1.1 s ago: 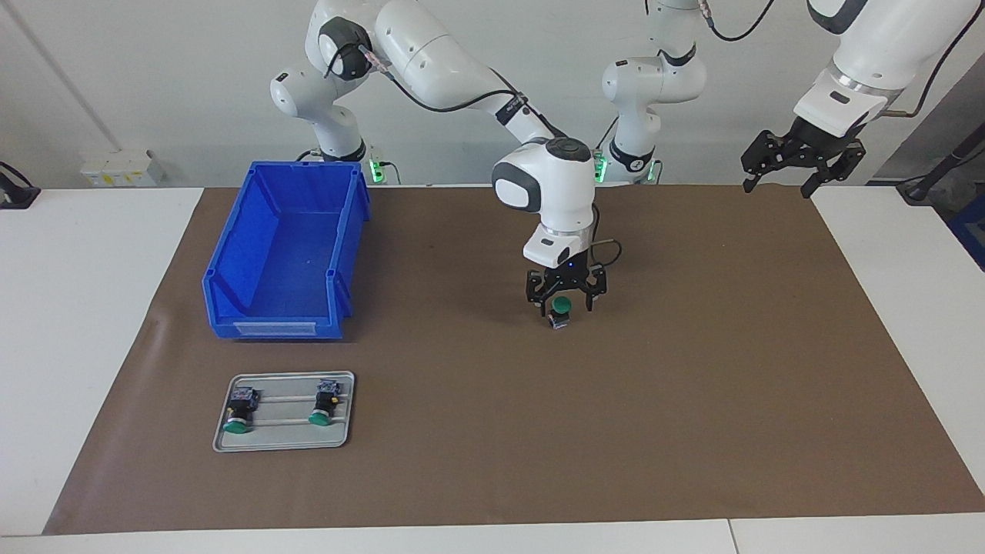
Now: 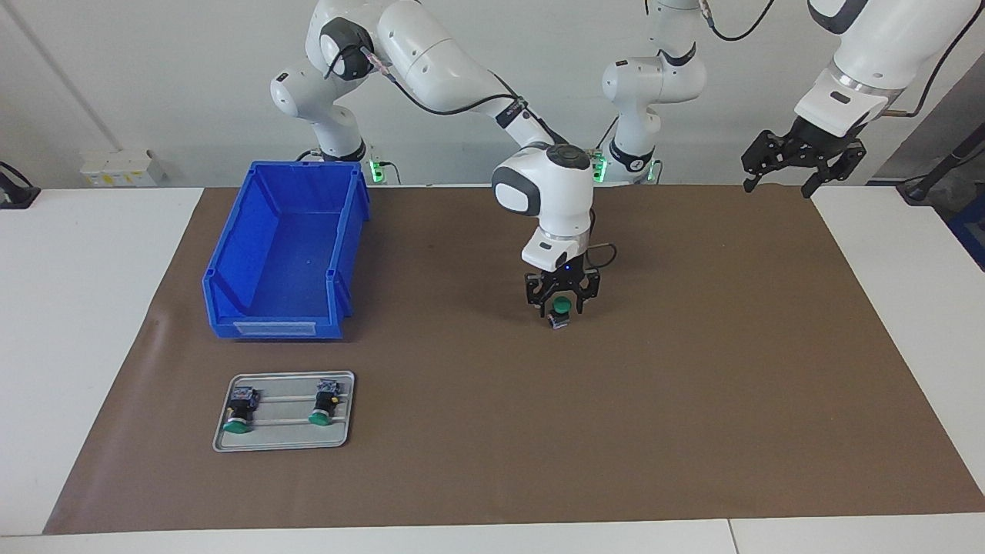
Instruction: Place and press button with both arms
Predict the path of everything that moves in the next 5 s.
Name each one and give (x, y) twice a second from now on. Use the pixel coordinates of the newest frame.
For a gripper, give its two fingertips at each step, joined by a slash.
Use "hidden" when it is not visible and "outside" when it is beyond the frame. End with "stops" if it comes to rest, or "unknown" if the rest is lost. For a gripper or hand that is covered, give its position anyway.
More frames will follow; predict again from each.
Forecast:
green push button: (559, 312) (559, 312) (559, 312) (559, 312) (544, 311) (498, 303) (386, 288) (276, 277) (272, 284) (272, 294) (278, 303)
robot's right gripper: (543, 316)/(578, 312) (542, 314)/(576, 310) (545, 315)/(575, 312) (552, 316)/(568, 315) (547, 320)/(564, 319) (488, 305)/(508, 305) (373, 291)/(395, 292) (265, 278)/(287, 278) (265, 287)/(283, 285) (267, 300)/(285, 299) (271, 308)/(289, 307)

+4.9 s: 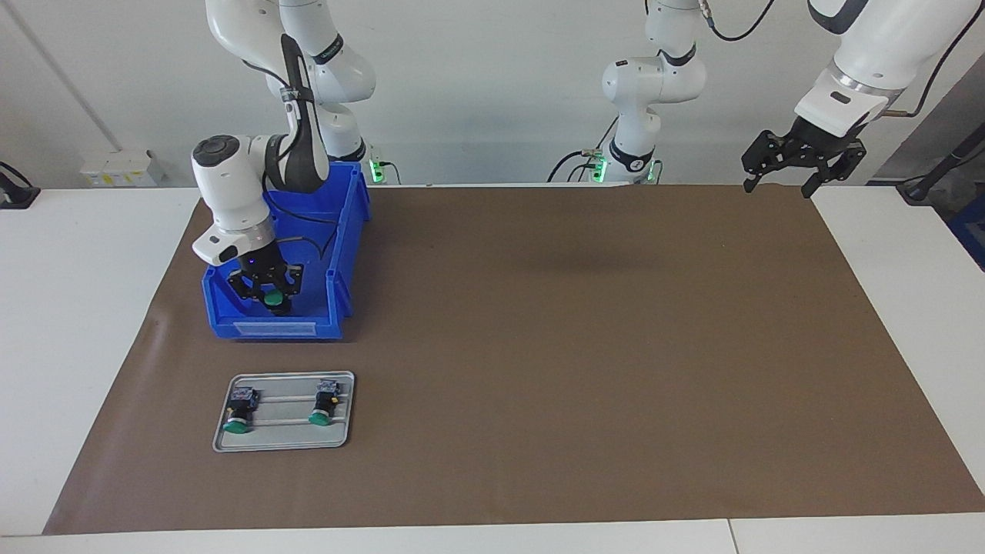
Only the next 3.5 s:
robot's right gripper: (271, 308)/(288, 306) (269, 308)/(292, 306) (255, 304)/(299, 301) (229, 272)/(278, 271) (180, 220)/(235, 222) (155, 190)/(213, 194) (164, 194)/(221, 197) (170, 192)/(226, 196)

